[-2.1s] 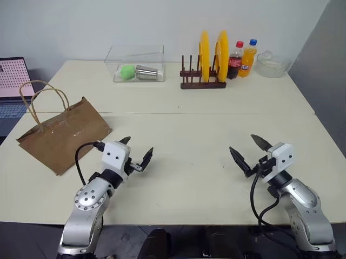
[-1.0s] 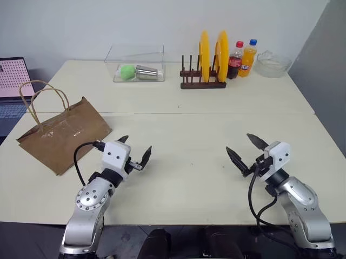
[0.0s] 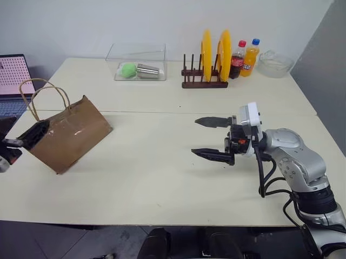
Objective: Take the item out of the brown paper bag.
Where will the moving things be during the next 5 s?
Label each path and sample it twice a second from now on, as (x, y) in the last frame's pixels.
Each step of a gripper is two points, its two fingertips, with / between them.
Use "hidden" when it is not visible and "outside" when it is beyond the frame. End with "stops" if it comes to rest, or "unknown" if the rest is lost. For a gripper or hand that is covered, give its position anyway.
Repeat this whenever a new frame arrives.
brown paper bag: (64, 134) (62, 134) (78, 122) (99, 108) (133, 102) (161, 106) (180, 113) (177, 108) (174, 112) (173, 113) (171, 113)
left gripper: (17, 117)/(49, 120) (48, 104)/(51, 106) (67, 81)/(69, 84) (89, 60)/(91, 63) (127, 50)/(129, 53) (177, 59)/(179, 62) (189, 62)/(190, 65) (189, 63)/(191, 66) (188, 67)/(189, 70) (182, 75)/(184, 79) (165, 94)/(173, 103)
right gripper: (195, 121)/(191, 150) (192, 120)/(190, 153) (199, 123)/(194, 154) (206, 126)/(199, 156) (216, 130)/(205, 157) (228, 137)/(212, 161) (232, 140)/(215, 162) (233, 138)/(215, 160) (234, 136)/(215, 157) (231, 132)/(214, 151) (217, 109)/(207, 123)

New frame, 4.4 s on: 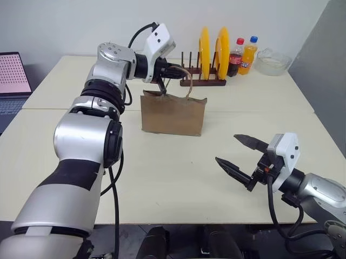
brown paper bag: (173, 113) (172, 113) (170, 113) (169, 113) (165, 115) (165, 137) (170, 149) (168, 150) (169, 149) (169, 146) (170, 144)
left gripper: (185, 71)/(187, 74) (169, 90)/(175, 98) (152, 110)/(163, 122) (138, 127)/(155, 142) (130, 131)/(149, 145) (130, 147)/(148, 161) (131, 142)/(145, 170) (149, 171)/(145, 201) (162, 177)/(156, 200) (169, 173)/(166, 186) (176, 169)/(177, 172)
right gripper: (234, 136)/(215, 157) (220, 114)/(208, 128) (206, 92)/(202, 100) (192, 78)/(193, 80) (183, 105)/(184, 107) (185, 133)/(185, 135) (192, 130)/(193, 133) (204, 156)/(202, 178) (207, 165)/(204, 191) (207, 168)/(205, 195) (207, 172)/(207, 200)

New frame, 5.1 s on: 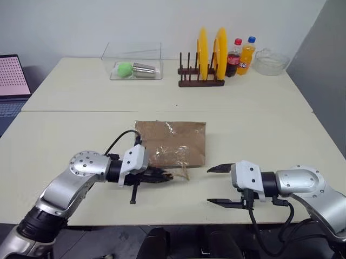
brown paper bag: (170, 145) (170, 149) (170, 153) (171, 149) (173, 143) (175, 144) (178, 141) stops
left gripper: (172, 174)/(173, 178) (172, 180)/(170, 191) (173, 186)/(168, 199) (179, 176)/(178, 178) (187, 147)/(188, 150) (186, 137)/(187, 139) (187, 110)/(189, 113) (187, 84)/(189, 86) (191, 90)/(192, 93) stops
right gripper: (207, 172)/(207, 200) (205, 173)/(206, 202) (204, 175)/(205, 204) (202, 175)/(204, 204) (193, 172)/(198, 199) (189, 174)/(192, 188) (195, 180)/(196, 183) (198, 181)/(199, 186) (197, 166)/(198, 183) (179, 137)/(176, 153) (171, 132)/(170, 150)

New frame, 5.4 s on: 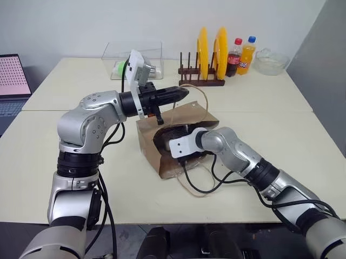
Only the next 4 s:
brown paper bag: (176, 140) (174, 135) (171, 131) (169, 129) (169, 129) (166, 127) (164, 124) stops
white bottle with blue label: (177, 140) (181, 121) (184, 103) (242, 107) (242, 130) (244, 133) (246, 131) (245, 128) (244, 126)
left gripper: (188, 90)/(189, 92) (178, 86)/(179, 89) (168, 83)/(170, 86) (174, 85)/(175, 88) (173, 85)/(175, 88) (166, 77)/(167, 79) (145, 87)/(153, 91) (118, 106)/(136, 112) (91, 129)/(119, 137)
right gripper: (166, 133)/(167, 149) (174, 111)/(174, 134) (182, 89)/(180, 119) (240, 99)/(236, 117) (241, 119)/(240, 141) (248, 108)/(241, 135) (235, 118)/(222, 142) (232, 120)/(214, 140) (231, 124)/(210, 140)

